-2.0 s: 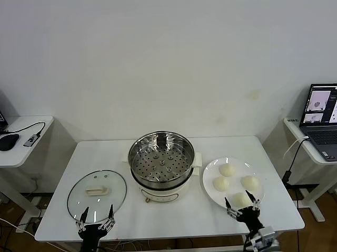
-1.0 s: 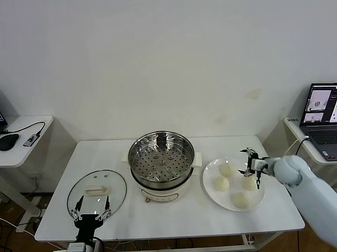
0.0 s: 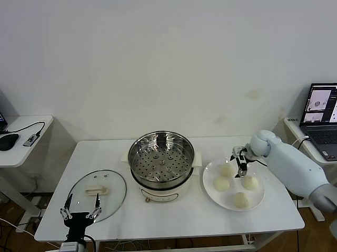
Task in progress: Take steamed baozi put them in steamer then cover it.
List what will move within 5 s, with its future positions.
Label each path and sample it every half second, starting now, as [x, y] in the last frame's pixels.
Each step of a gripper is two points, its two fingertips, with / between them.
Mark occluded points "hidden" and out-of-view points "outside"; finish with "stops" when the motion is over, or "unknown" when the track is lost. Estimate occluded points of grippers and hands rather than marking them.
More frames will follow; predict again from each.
white baozi: [227, 170] [227, 170] [227, 170] [227, 170] [208, 158] [188, 146] [168, 135] [162, 144] [160, 147] stops
robot's right gripper: [231, 161]/[235, 177] [228, 163]/[232, 179] [228, 164]/[231, 176] [230, 163]/[233, 173] [224, 138]/[227, 150] [190, 119]/[196, 131] [163, 133]/[173, 143] [157, 142]/[168, 149] [155, 143]/[167, 148] [154, 140]/[171, 147] [171, 123]/[186, 136]

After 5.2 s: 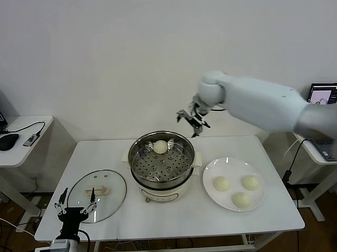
white baozi: [221, 183] [221, 183] [221, 183] [221, 183] [221, 183] [223, 173] [224, 154] [189, 136] [159, 145] [152, 151] [149, 155]
robot's left gripper: [68, 188]/[94, 188] [68, 188]/[94, 188] [64, 190]/[90, 189] [64, 189]/[90, 189] [63, 189]/[89, 188] [63, 188]/[89, 188] [65, 186]/[91, 186] [62, 185]/[88, 185] stops
robot's right gripper: [187, 124]/[199, 140] [223, 145]/[230, 164] [227, 165]/[233, 183] [224, 172]/[229, 189] [221, 176]/[226, 191] [222, 174]/[226, 185] [224, 144]/[227, 156] [187, 127]/[189, 139] [158, 141]/[159, 153] [149, 152]/[150, 165] [148, 151]/[148, 166]

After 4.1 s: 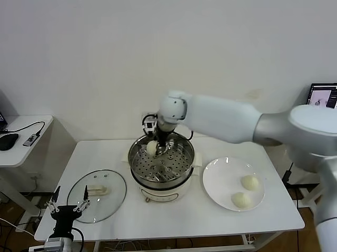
white baozi: [154, 148] [151, 152] [149, 156] [146, 160] stops
white baozi: [241, 200] [241, 200] [241, 200] [241, 200] [241, 200] [241, 200] [241, 200] [241, 199] [242, 189] [234, 164] [204, 140]
robot's right gripper: [155, 144]/[156, 156] [149, 153]/[149, 166] [148, 149]/[148, 166] [174, 131]/[178, 150] [225, 148]/[231, 167] [243, 175]/[250, 194] [243, 190]/[251, 209] [240, 192]/[245, 207] [241, 189]/[246, 202] [238, 156]/[241, 169] [202, 129]/[206, 143]

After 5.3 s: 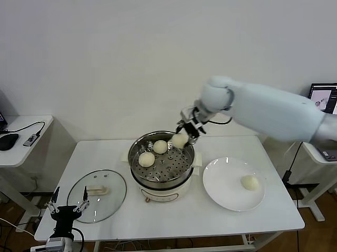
white baozi: [180, 140] [170, 155] [163, 168] [165, 173] stops
white baozi: [250, 182] [250, 182] [250, 182] [250, 182] [250, 182] [250, 182] [250, 182] [250, 182] [250, 180] [251, 176] [251, 172]
robot's right gripper: [176, 135]/[184, 148] [157, 156]/[169, 164] [158, 167]/[172, 172] [157, 170]/[175, 176] [165, 150]/[184, 160] [204, 133]/[216, 150] [245, 150]/[253, 168] [256, 169]/[262, 188] [253, 173]/[257, 190] [251, 176]/[254, 190] [251, 174]/[254, 186]

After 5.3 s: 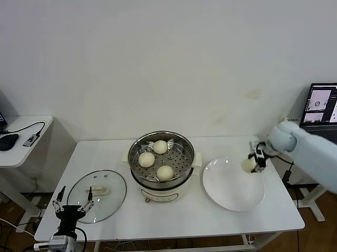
white baozi: [249, 165] [223, 140] [186, 137] [183, 144] [181, 150] [178, 157] stops
robot's left gripper: [64, 186]/[90, 186] [72, 188]/[96, 188] [71, 188]/[96, 188] [70, 188]/[94, 187] [69, 187]/[94, 186] [69, 187]/[93, 186] [69, 185]/[94, 185] [72, 184]/[96, 184] [70, 186]/[95, 187] [70, 186]/[89, 196] [86, 188]/[93, 202]
robot's right gripper: [250, 160]/[253, 173] [226, 134]/[227, 148] [190, 131]/[190, 144] [179, 143]/[178, 156] [181, 150]/[180, 163] [182, 147]/[181, 163] [183, 139]/[181, 158] [182, 133]/[174, 152] [206, 128]/[190, 142] [266, 157]/[243, 162] [298, 181]/[272, 181]

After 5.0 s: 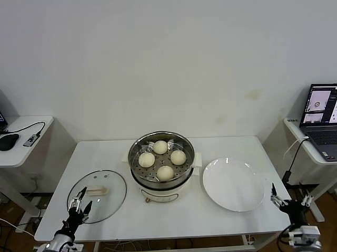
glass lid with cream handle: [97, 196] [97, 196] [97, 196] [97, 195] [96, 195] [94, 193] [90, 182] [87, 170] [105, 161] [135, 156] [156, 155]
robot's left gripper: [86, 188]/[93, 202] [88, 179]/[92, 192] [91, 171]/[94, 185] [92, 172]/[95, 182] [95, 178]/[96, 180] [93, 177]/[93, 178] [79, 170]/[80, 171] [69, 150]/[70, 152] [94, 139]/[95, 141] [129, 134]/[130, 135] [155, 133]/[155, 135]
robot's right gripper: [298, 181]/[272, 181] [309, 196]/[282, 194] [311, 202]/[284, 200] [312, 203]/[285, 202] [313, 204]/[286, 203] [307, 202]/[281, 202] [299, 199]/[273, 200] [291, 197]/[266, 198] [280, 196]/[257, 198] [279, 198]/[256, 200] [277, 199]/[255, 201]

